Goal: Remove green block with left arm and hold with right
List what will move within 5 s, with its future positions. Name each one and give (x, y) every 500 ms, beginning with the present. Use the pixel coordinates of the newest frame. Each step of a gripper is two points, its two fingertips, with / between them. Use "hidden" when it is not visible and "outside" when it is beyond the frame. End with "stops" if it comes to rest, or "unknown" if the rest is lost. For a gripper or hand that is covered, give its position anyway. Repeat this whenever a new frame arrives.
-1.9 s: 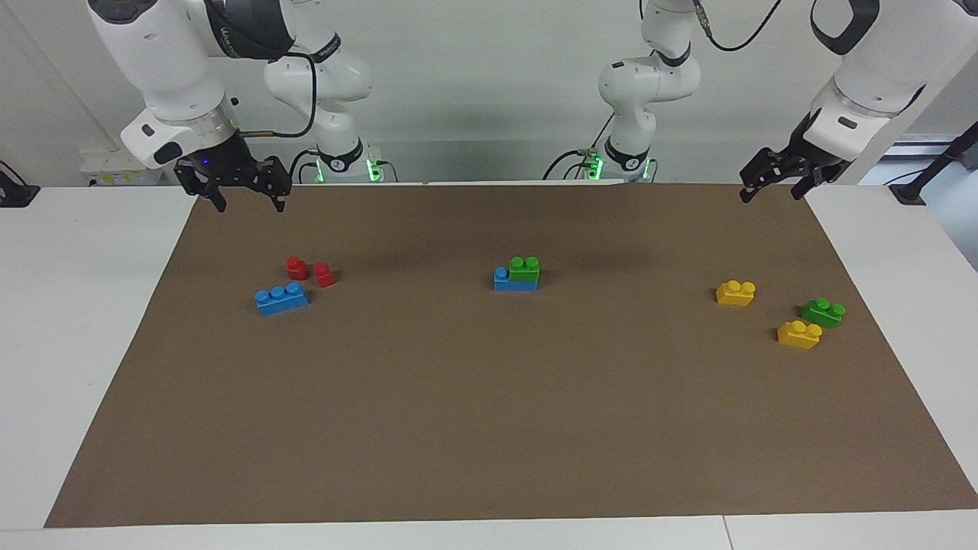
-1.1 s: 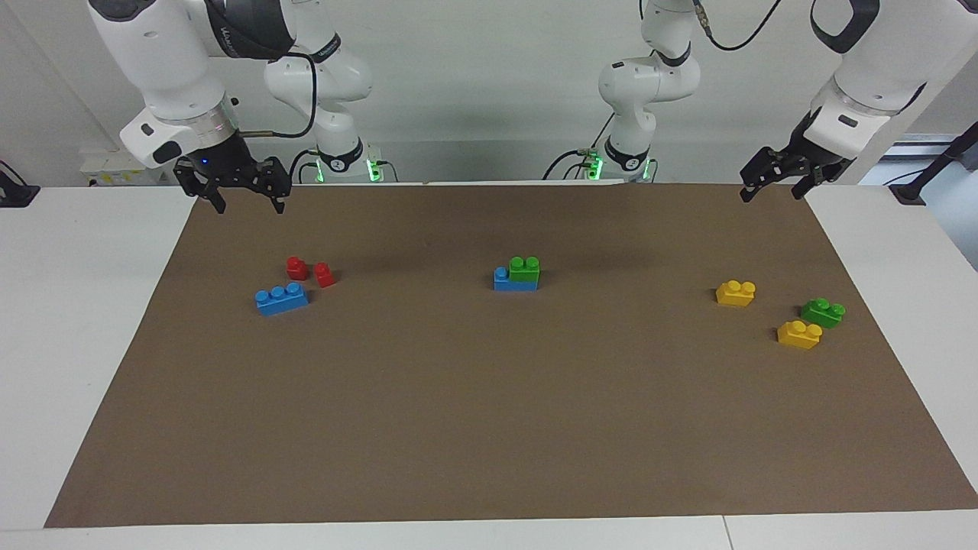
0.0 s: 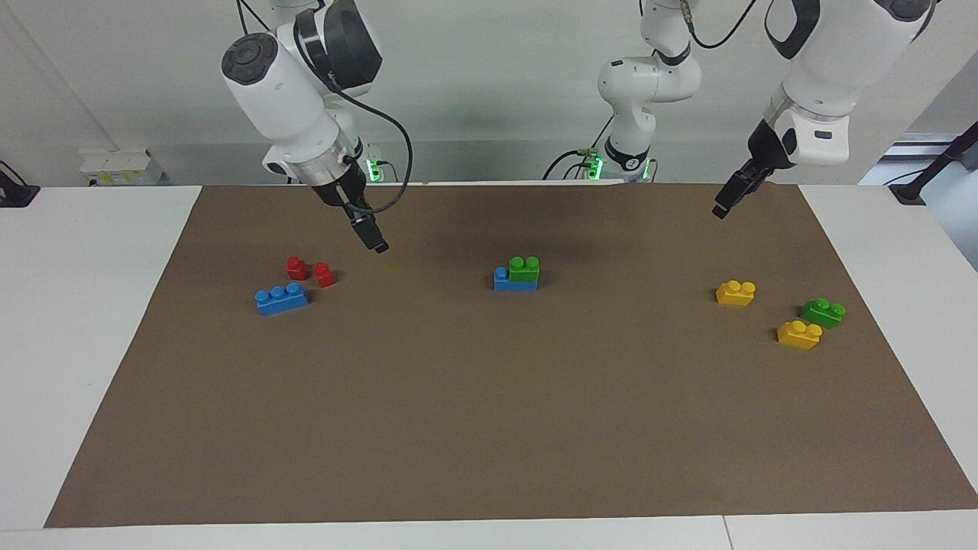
robot's left gripper: (723, 213)/(752, 188) (662, 231)/(669, 198) (612, 241)/(612, 208) (575, 272)/(569, 238) (557, 285)/(547, 251) (548, 284)/(537, 251) (541, 281)/(532, 249) (539, 280)/(529, 248) (538, 281)/(528, 250) (536, 281)/(527, 251) (529, 276)/(526, 265)
robot's right gripper: (367, 215)/(382, 248) (425, 237)/(428, 273) (469, 247)/(469, 283) (485, 248)/(487, 283) (496, 255)/(498, 287) (496, 264)/(498, 296) (503, 262)/(506, 293) (501, 265)/(503, 294) (504, 277)/(505, 288) stops

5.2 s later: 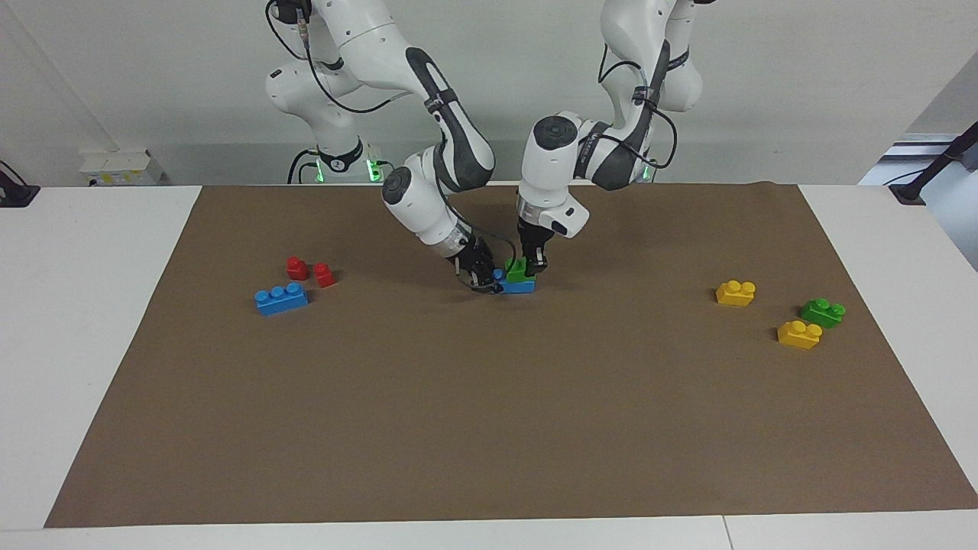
green block: (520, 270) (553, 264) (630, 255) (688, 264) (710, 290) (721, 309) (720, 327) stops
long blue block: (513, 283) (512, 284) (496, 288) (438, 299) (355, 315) (319, 327) stops
robot's left gripper: (529, 277)/(526, 265) (552, 272)/(548, 261) (648, 260)/(643, 248) (702, 268)/(700, 256) (723, 299)/(722, 287) (735, 317)/(735, 305) (732, 338)/(734, 326) (733, 340)/(735, 328) (741, 353)/(746, 322) (750, 329)/(761, 298) (751, 265)/(786, 244)
robot's right gripper: (500, 280)/(501, 291) (499, 282)/(500, 293) (492, 285)/(493, 297) (423, 297)/(423, 311) (336, 315)/(335, 329) (308, 328)/(307, 341) (309, 333)/(308, 346) (307, 324)/(305, 354) (299, 306)/(298, 342) (274, 254)/(286, 288) (247, 213)/(288, 228)

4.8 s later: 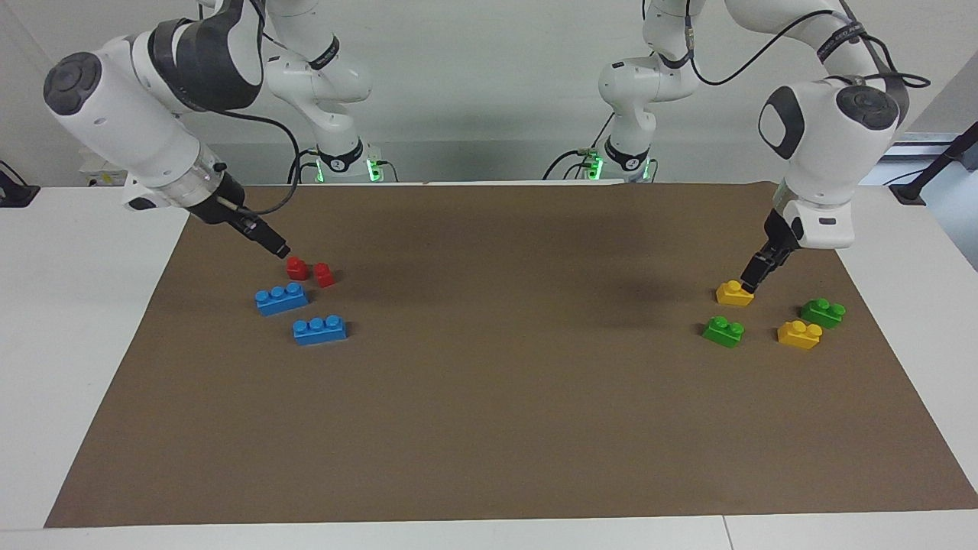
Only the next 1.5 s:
robot's left gripper: (751, 290)/(777, 264) (745, 223)/(789, 209) (744, 190)/(790, 183) (745, 181)/(794, 178)
robot's right gripper: (254, 231)/(285, 254) (226, 203)/(277, 206) (210, 218)/(265, 218) (207, 222)/(263, 219)

